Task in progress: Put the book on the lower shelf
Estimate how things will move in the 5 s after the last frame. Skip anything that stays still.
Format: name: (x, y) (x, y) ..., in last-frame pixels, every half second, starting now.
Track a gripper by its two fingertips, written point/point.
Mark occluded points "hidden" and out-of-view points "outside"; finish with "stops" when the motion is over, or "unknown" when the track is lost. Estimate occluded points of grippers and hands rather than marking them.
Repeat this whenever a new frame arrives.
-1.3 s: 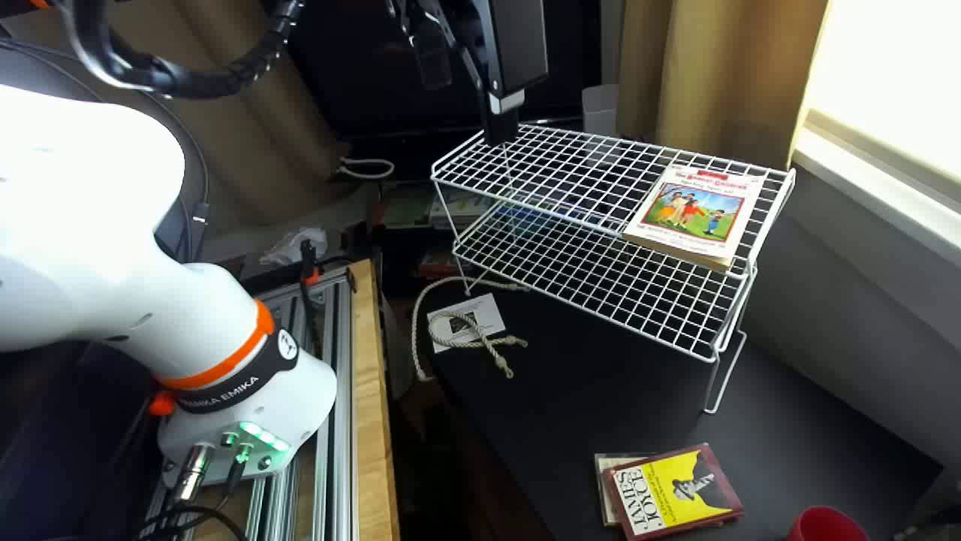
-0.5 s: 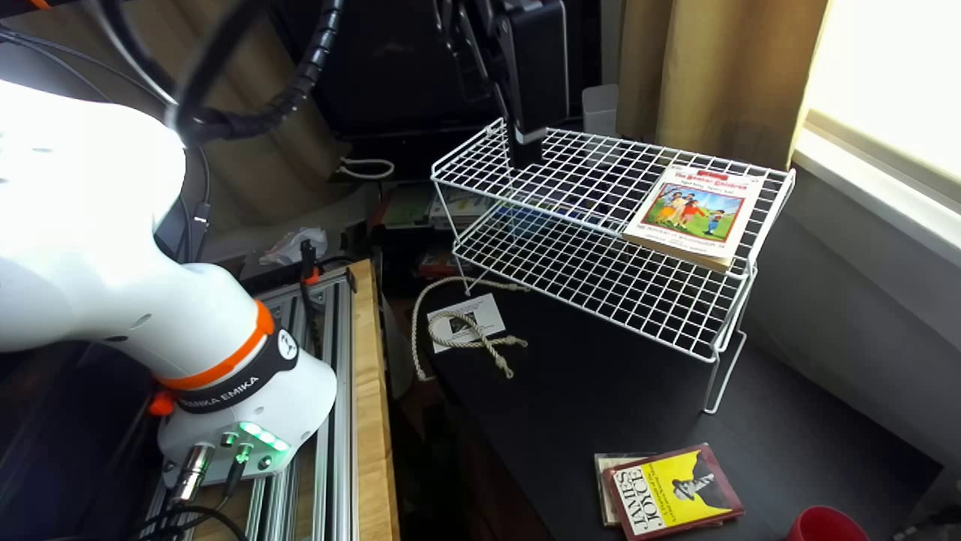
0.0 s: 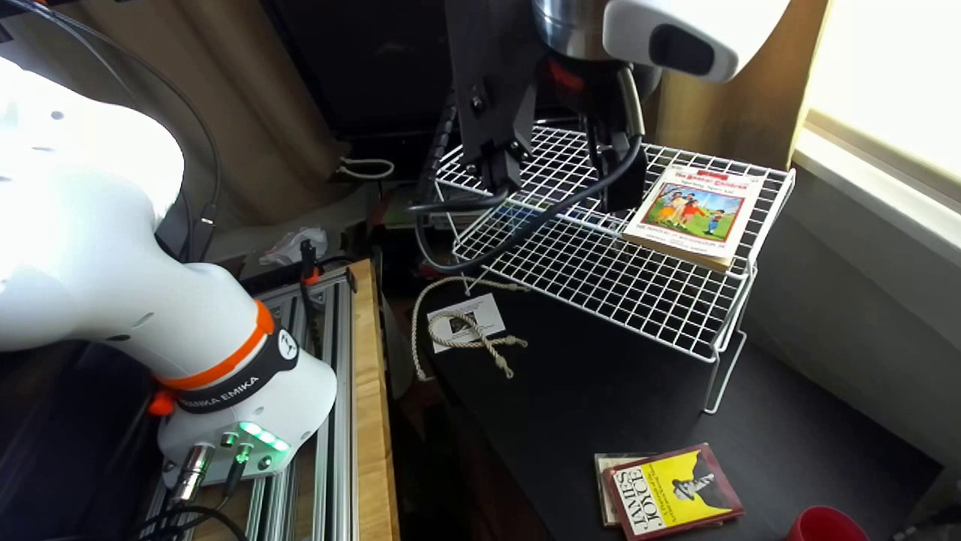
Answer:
gripper: (611, 205)/(590, 134) (616, 207)/(602, 137) (630, 238)/(635, 164) (642, 263)/(656, 195) (652, 275)/(668, 213) (661, 261)/(670, 229) (661, 259)/(669, 233) (662, 268)/(675, 230) (665, 261)/(674, 239) (665, 262)/(674, 240) (660, 279)/(675, 245)

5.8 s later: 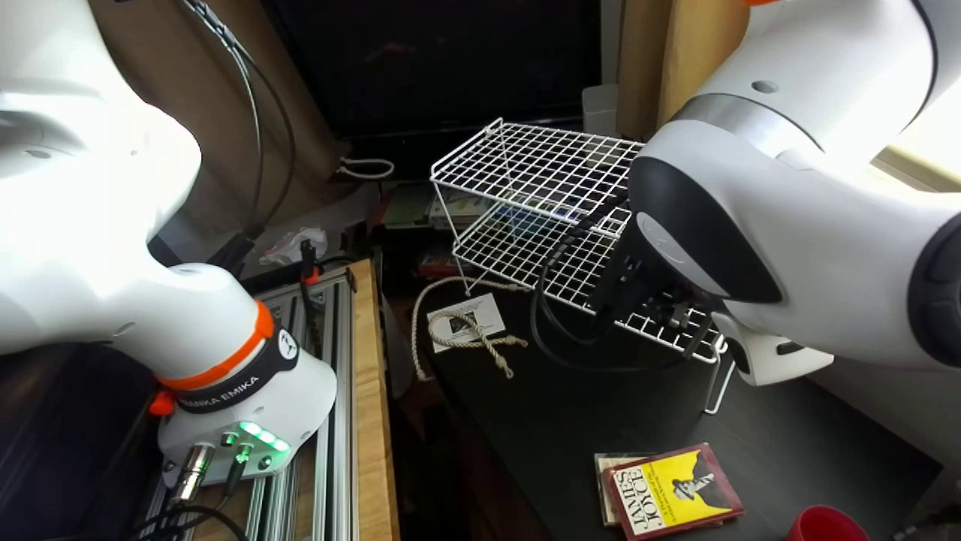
white illustrated children's book: hidden hidden (695, 217) (693, 224) (692, 230) (691, 231) hidden hidden hidden hidden (692, 245)
gripper: (651, 292)/(673, 248) (660, 268)/(680, 205) (672, 280)/(683, 225) (674, 286)/(683, 235) (670, 290)/(682, 237) (652, 294)/(668, 234) (650, 292)/(667, 228) (653, 279)/(665, 233) (660, 260)/(666, 243) (657, 266)/(663, 250) (660, 281)/(668, 261)

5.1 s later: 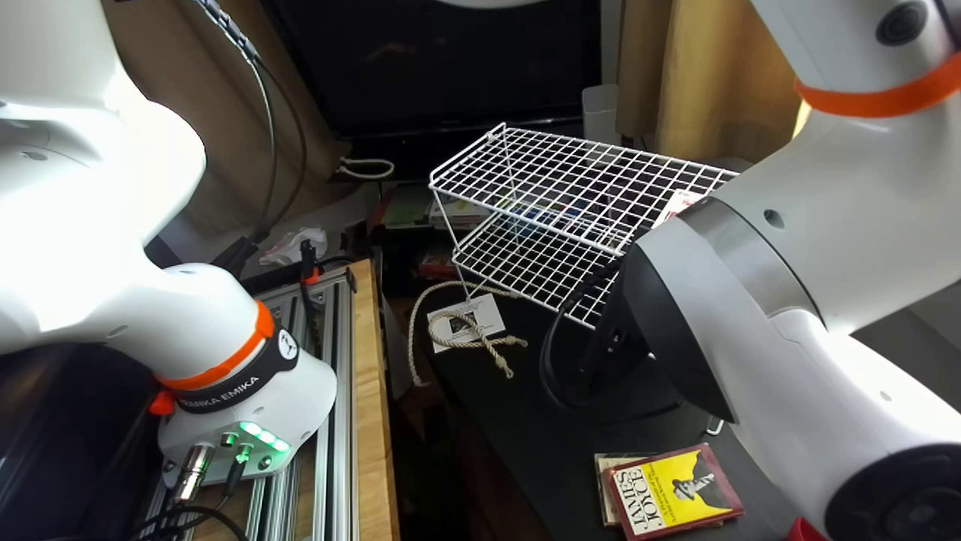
white illustrated children's book: (692, 245) (688, 250) (669, 255) (633, 272) (566, 286) (530, 306) (580, 318) (626, 319) (649, 317) (671, 314) hidden
gripper: (661, 281)/(668, 265) (657, 288)/(669, 266) (649, 279)/(653, 271) (604, 315)/(605, 306) (546, 326)/(545, 318) (504, 351)/(502, 343) (553, 352)/(554, 344) (620, 355)/(623, 348) (642, 337)/(644, 330) (638, 343)/(649, 317) (626, 364)/(651, 311)

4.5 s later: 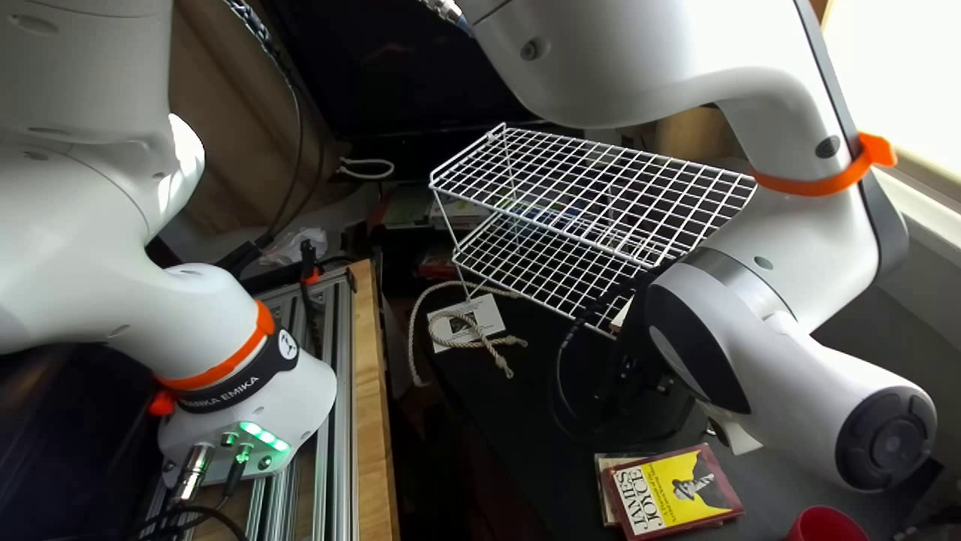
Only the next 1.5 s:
gripper: (638, 344)/(649, 316) (625, 365)/(650, 312) (606, 399)/(625, 338) (600, 391)/(619, 317)

